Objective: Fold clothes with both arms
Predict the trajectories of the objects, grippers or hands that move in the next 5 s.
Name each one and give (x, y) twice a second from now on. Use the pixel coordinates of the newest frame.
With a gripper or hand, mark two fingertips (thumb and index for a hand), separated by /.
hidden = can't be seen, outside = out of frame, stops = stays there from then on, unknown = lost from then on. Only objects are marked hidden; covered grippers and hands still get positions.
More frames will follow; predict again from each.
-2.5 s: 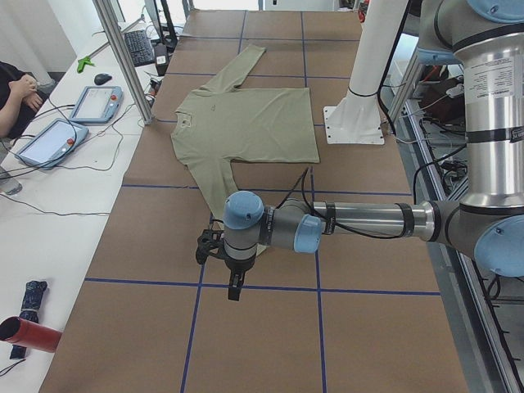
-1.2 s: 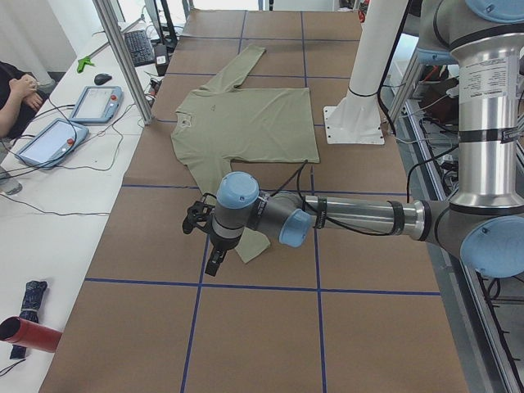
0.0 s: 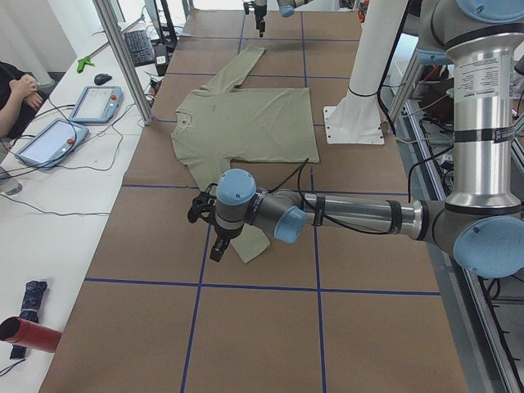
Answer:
hand on the left: (30, 79)/(37, 87) (30, 79)/(37, 87) (30, 79)/(37, 87) (27, 78)/(35, 85) (22, 75)/(31, 82) stops
robot's right gripper: (262, 38)/(259, 31) (262, 42)/(258, 35) (263, 45)/(259, 38) (260, 48)/(256, 41) (260, 49)/(257, 42) (261, 50)/(258, 44) (261, 51)/(259, 48) (260, 51)/(259, 49) (257, 49)/(257, 48) (253, 47)/(253, 47) (244, 59)/(244, 59)

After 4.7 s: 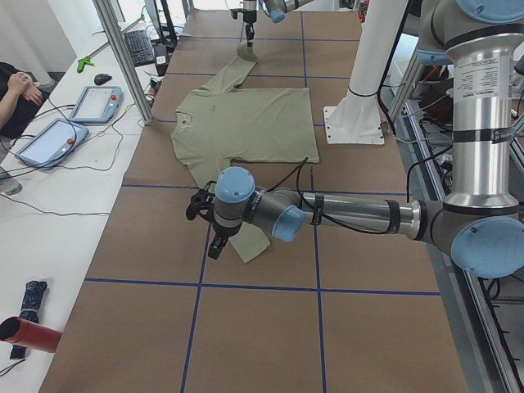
robot's left gripper: (216, 253)/(230, 229) (216, 253)/(230, 229) (216, 254)/(230, 230) (217, 255)/(230, 231) (217, 257)/(230, 233) (217, 258)/(230, 233) (217, 259)/(230, 234) (214, 259)/(227, 234) (213, 260)/(226, 235) (219, 248)/(226, 224) (236, 248)/(236, 224)
robot's right gripper: (250, 49)/(250, 49) (241, 64)/(241, 64) (229, 75)/(229, 75) (223, 94)/(223, 94) (233, 115)/(232, 115) (235, 127)/(235, 127) (233, 137)/(233, 137) (242, 150)/(240, 145) (245, 151)/(242, 141) (251, 130)/(249, 119) (251, 94)/(251, 83)

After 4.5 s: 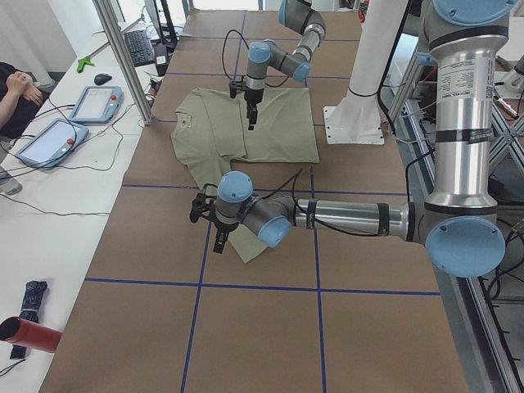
robot's left gripper: (219, 247)/(227, 224) (237, 248)/(237, 224) (249, 253)/(246, 231) (253, 259)/(251, 237) (256, 263)/(253, 241) (256, 263)/(254, 243) (256, 261)/(254, 246) (255, 259)/(254, 250) (254, 254)/(254, 252) (254, 238)/(254, 237) (243, 205)/(243, 205)
robot's right gripper: (251, 128)/(250, 117) (250, 92)/(251, 81) (250, 67)/(249, 58) (253, 63)/(251, 53) (253, 62)/(251, 53) (253, 62)/(251, 53) (253, 62)/(251, 53) (253, 62)/(251, 52) (252, 61)/(251, 52) (251, 59)/(250, 50) (253, 54)/(252, 45)

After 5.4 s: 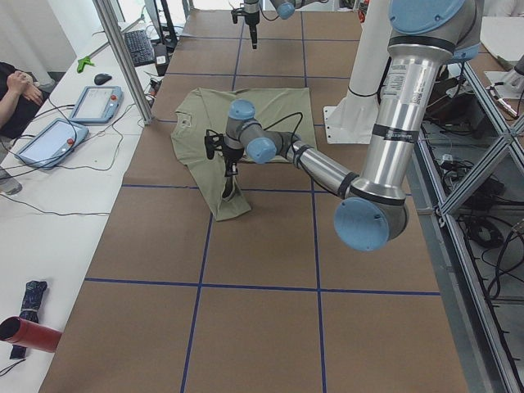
olive long-sleeved shirt: (239, 135) (241, 131) (242, 127) stops
robot's left gripper: (228, 175)/(228, 175) (211, 132)/(211, 132) (217, 85)/(217, 85) (241, 78)/(241, 77) (252, 80)/(250, 78) (261, 82)/(253, 69) (267, 93)/(261, 79) (275, 116)/(274, 100) (279, 137)/(279, 121) stops
robot's right gripper: (256, 50)/(254, 40) (257, 45)/(255, 36) (258, 40)/(256, 31) (257, 38)/(255, 30) (256, 38)/(254, 30) (254, 39)/(252, 31) (255, 43)/(254, 36) (267, 57)/(266, 51) (286, 76)/(287, 69) (300, 87)/(300, 79) (303, 92)/(302, 84)

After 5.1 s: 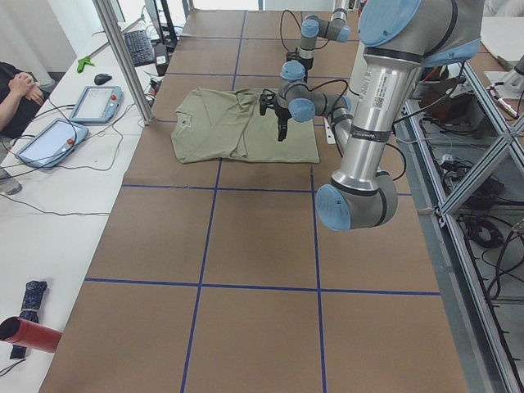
robot's left gripper: (280, 141)/(280, 125) (280, 141)/(280, 125) (280, 141)/(280, 125) (280, 141)/(280, 125) (281, 142)/(280, 127) (290, 151)/(287, 135) (308, 159)/(304, 144) (314, 162)/(309, 149) (314, 163)/(311, 155) (314, 162)/(313, 158) (316, 155)/(315, 154)

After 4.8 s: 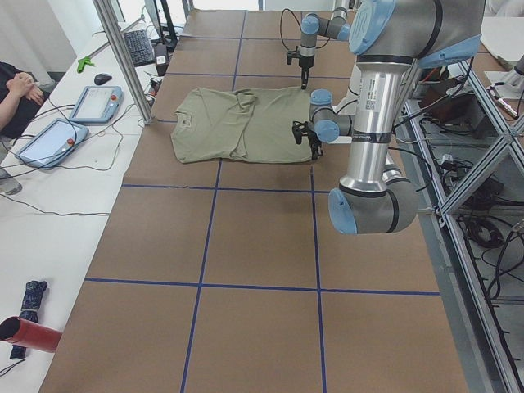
olive long-sleeved shirt: (244, 125) (251, 122) (258, 119) (258, 118) (251, 119) (245, 120) (241, 120) (238, 121) (237, 121) stops
robot's left gripper: (314, 159)/(314, 158) (318, 144)/(318, 144) (327, 131)/(327, 131) (330, 124)/(330, 123) (310, 115)/(310, 114) (285, 115)/(284, 114) (261, 116)/(261, 115) (240, 126)/(240, 125) (230, 134)/(229, 133) (218, 144)/(218, 143) (212, 147)/(211, 146)
robot's right gripper: (304, 90)/(304, 90) (303, 84)/(303, 84) (315, 68)/(315, 68) (316, 63)/(316, 62) (299, 57)/(299, 57) (279, 53)/(279, 53) (259, 59)/(259, 59) (242, 65)/(243, 65) (228, 73)/(228, 72) (224, 77)/(224, 77) (220, 79)/(220, 79)

